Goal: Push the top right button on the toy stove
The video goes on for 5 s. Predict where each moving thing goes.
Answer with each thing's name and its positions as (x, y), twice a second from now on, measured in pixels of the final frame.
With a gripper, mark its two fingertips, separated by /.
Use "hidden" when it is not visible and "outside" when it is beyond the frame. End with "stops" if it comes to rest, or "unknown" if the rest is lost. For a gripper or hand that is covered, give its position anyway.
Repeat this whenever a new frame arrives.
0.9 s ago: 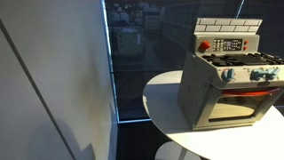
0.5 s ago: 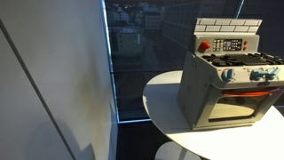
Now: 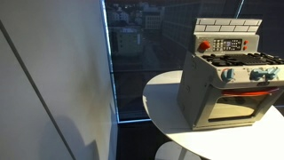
black robot gripper: outside outside outside outside outside outside outside outside outside (267, 41)/(282, 44) (258, 42)/(282, 45)

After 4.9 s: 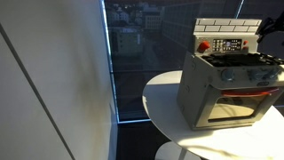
black robot gripper: (259, 42)/(282, 45) (256, 42)/(281, 45) (254, 42)/(278, 45) (251, 42)/(275, 45) (249, 42)/(272, 45) (248, 43)/(270, 45) (247, 43)/(269, 45) (247, 43)/(269, 45) (250, 42)/(273, 44) (256, 41)/(280, 42) (264, 43)/(282, 44)

